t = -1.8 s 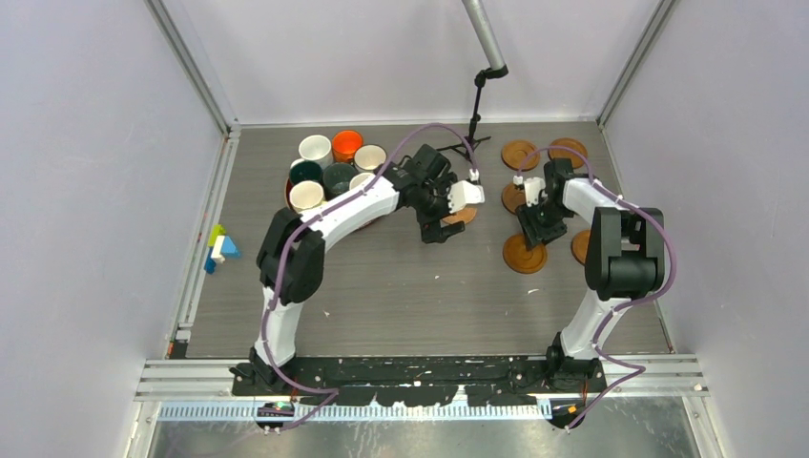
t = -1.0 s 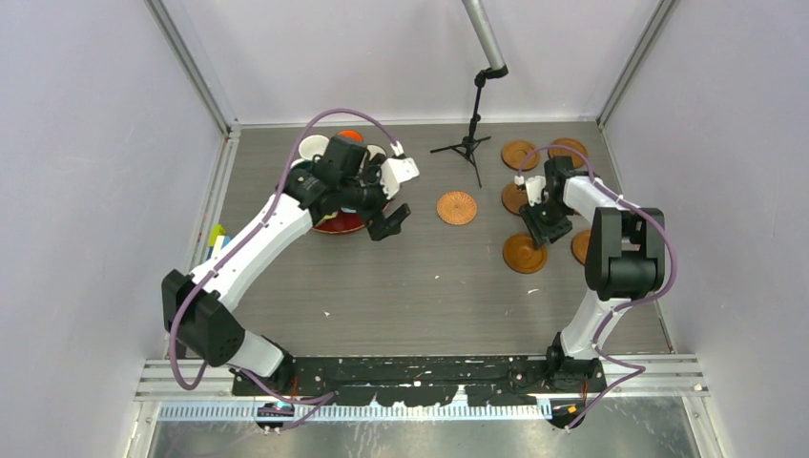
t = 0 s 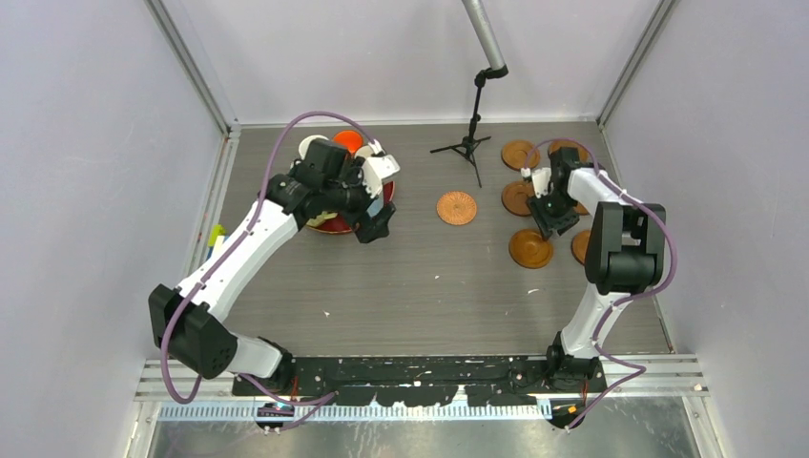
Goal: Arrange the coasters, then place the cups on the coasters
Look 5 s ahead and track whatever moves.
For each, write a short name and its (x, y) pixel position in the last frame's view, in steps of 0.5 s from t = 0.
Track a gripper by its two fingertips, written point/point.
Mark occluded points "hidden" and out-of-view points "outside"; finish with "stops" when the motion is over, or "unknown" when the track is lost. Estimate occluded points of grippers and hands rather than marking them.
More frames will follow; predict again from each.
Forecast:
robot's left gripper: (370, 201)/(389, 232) (310, 189)/(340, 205) (280, 199)/(309, 202) (309, 185)/(328, 188) (338, 189)/(351, 194) (340, 193)/(356, 201) (344, 201)/(362, 209) (352, 206)/(370, 214) (336, 192)/(363, 199) (283, 167)/(322, 166) (271, 169)/(311, 165)
robot's right gripper: (544, 239)/(558, 233) (485, 186)/(505, 176) (384, 195)/(404, 186) (358, 199)/(383, 193) (390, 211)/(414, 207) (389, 206)/(413, 202) (390, 205)/(414, 201) (394, 204)/(418, 201) (385, 209)/(412, 206) (342, 206)/(373, 205) (354, 216)/(380, 215)

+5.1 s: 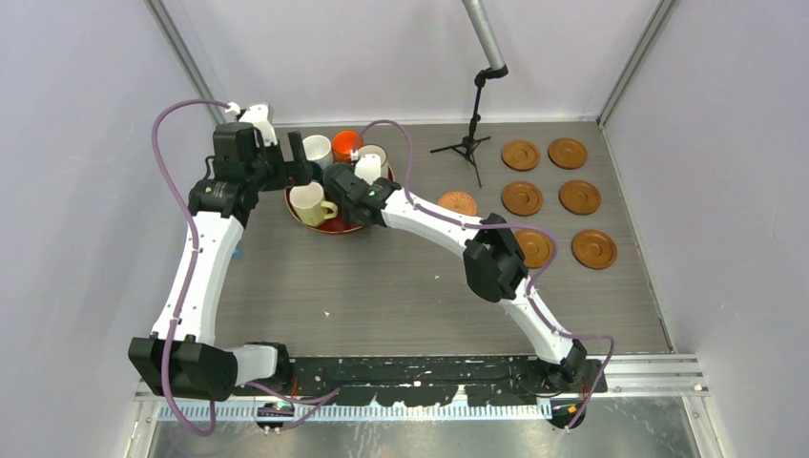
light blue mug: hidden hidden (367, 197) (364, 194) (420, 171) (524, 177) (576, 139) (580, 135) (579, 132) (575, 136) (574, 136)
robot's left gripper: (271, 171)/(311, 167) (271, 172)/(310, 167) (270, 172)/(310, 168) (271, 173)/(311, 170) (277, 183)/(316, 184) (295, 195)/(330, 202) (299, 202)/(332, 210) (297, 204)/(331, 213) stops
robot's right gripper: (357, 214)/(380, 213) (369, 215)/(385, 213) (376, 213)/(380, 211) (376, 212)/(381, 210) (428, 194)/(432, 191) (540, 201)/(545, 200) (584, 158)/(588, 157) (587, 154)/(591, 152) (582, 154)/(586, 152) stops

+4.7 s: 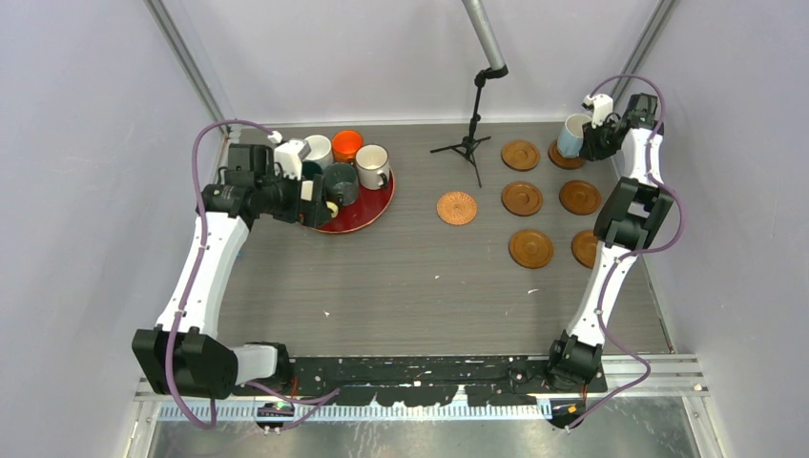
white mug with black rim: (372, 166) (372, 166) (372, 166) (372, 166) (372, 166) (372, 166) (372, 166) (383, 167) (414, 168) (445, 169) (491, 165)
robot's left gripper: (298, 208)/(331, 216) (298, 209)/(331, 217) (298, 209)/(331, 217) (296, 207)/(329, 216) (288, 207)/(324, 212) (283, 211)/(320, 215) (283, 210)/(320, 214) (282, 210)/(319, 214) (283, 209)/(320, 214) (281, 212)/(319, 219) (288, 216)/(324, 227)
robot's right gripper: (580, 155)/(584, 153) (580, 153)/(587, 149) (580, 158)/(593, 152) (596, 145)/(617, 137) (475, 157)/(493, 147) (395, 188)/(413, 179) (377, 184)/(393, 175) (383, 182)/(387, 179) (387, 188)/(390, 186) (418, 183)/(421, 180) (540, 185)/(544, 183)

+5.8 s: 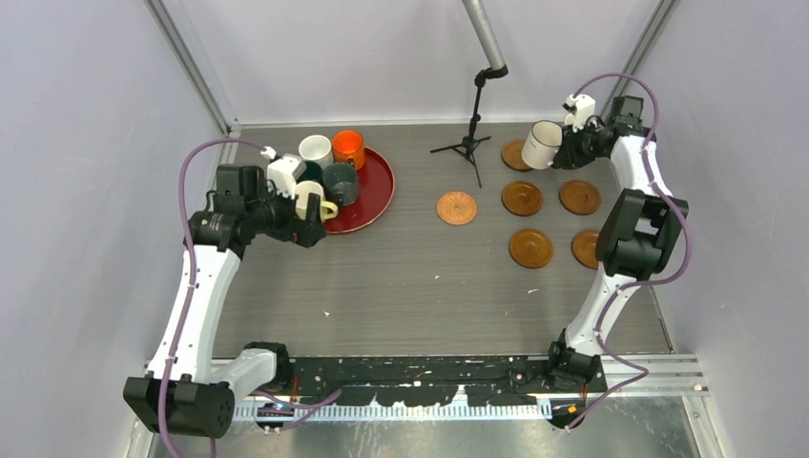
white mug with black rim: (542, 146) (532, 142) (528, 141) stops
robot's left gripper: (291, 220)/(325, 231) (292, 221)/(325, 232) (291, 221)/(325, 232) (290, 221)/(324, 231) (289, 221)/(324, 231) (278, 223)/(316, 227) (258, 222)/(297, 220) (251, 225)/(290, 219) (246, 225)/(284, 217) (241, 225)/(279, 217) (239, 225)/(277, 217)
robot's right gripper: (553, 160)/(557, 158) (538, 159)/(541, 157) (540, 152)/(543, 150) (536, 154)/(540, 152) (540, 152)/(556, 143) (526, 132)/(550, 117) (404, 186)/(422, 169) (348, 232)/(361, 215) (330, 224)/(340, 210) (322, 221)/(327, 212) (324, 219)/(327, 214)

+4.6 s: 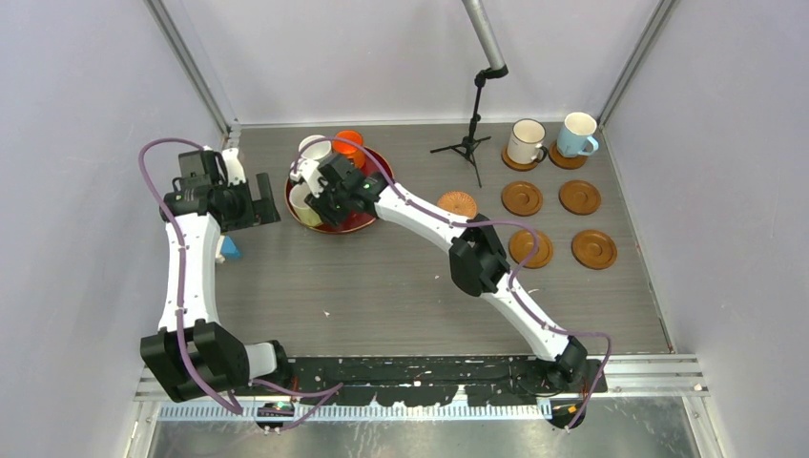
pale yellow mug: (310, 204) (310, 204) (313, 195) (411, 167) (540, 181) (577, 184) (586, 181) (592, 179) stops
robot's left gripper: (240, 225)/(278, 217) (240, 225)/(277, 217) (239, 222)/(277, 214) (254, 216)/(291, 214) (277, 215)/(313, 218) stops
robot's right gripper: (322, 222)/(327, 213) (324, 219)/(327, 214) (326, 206)/(329, 202) (416, 180)/(420, 176) (556, 194)/(561, 193) (598, 193)/(603, 192) (600, 189)/(605, 187) (596, 190)/(601, 189) (599, 194)/(603, 192) stops

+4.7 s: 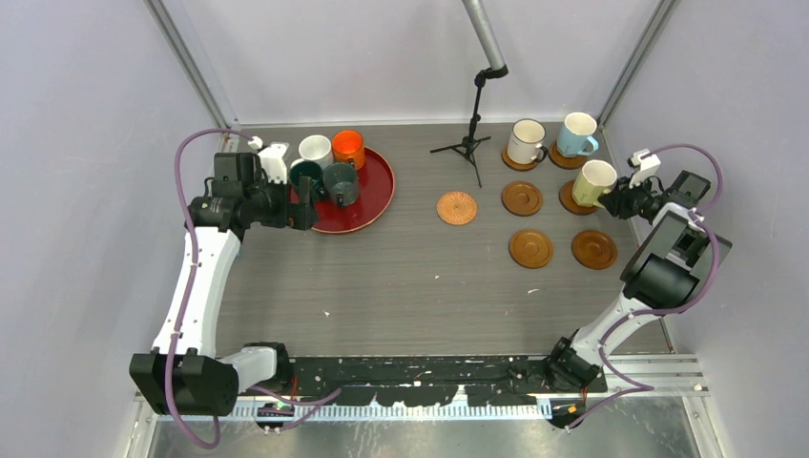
dark gray mug: (340, 183) (340, 183) (340, 183) (340, 183) (340, 183) (340, 183) (340, 183) (340, 183) (343, 183) (355, 180) (390, 175)
robot's left gripper: (282, 212)/(318, 217) (282, 212)/(318, 217) (282, 212)/(318, 217) (281, 214)/(317, 221) (277, 220)/(314, 226) (263, 220)/(301, 218) (254, 216)/(291, 211) stops
robot's right gripper: (599, 198)/(603, 196) (594, 198)/(601, 195) (589, 211)/(608, 204) (621, 189)/(644, 179) (494, 162)/(514, 147) (371, 206)/(390, 193) (328, 200)/(349, 190) (346, 207)/(359, 200) (352, 197)/(355, 194) (361, 203)/(365, 200) (391, 193)/(395, 190)

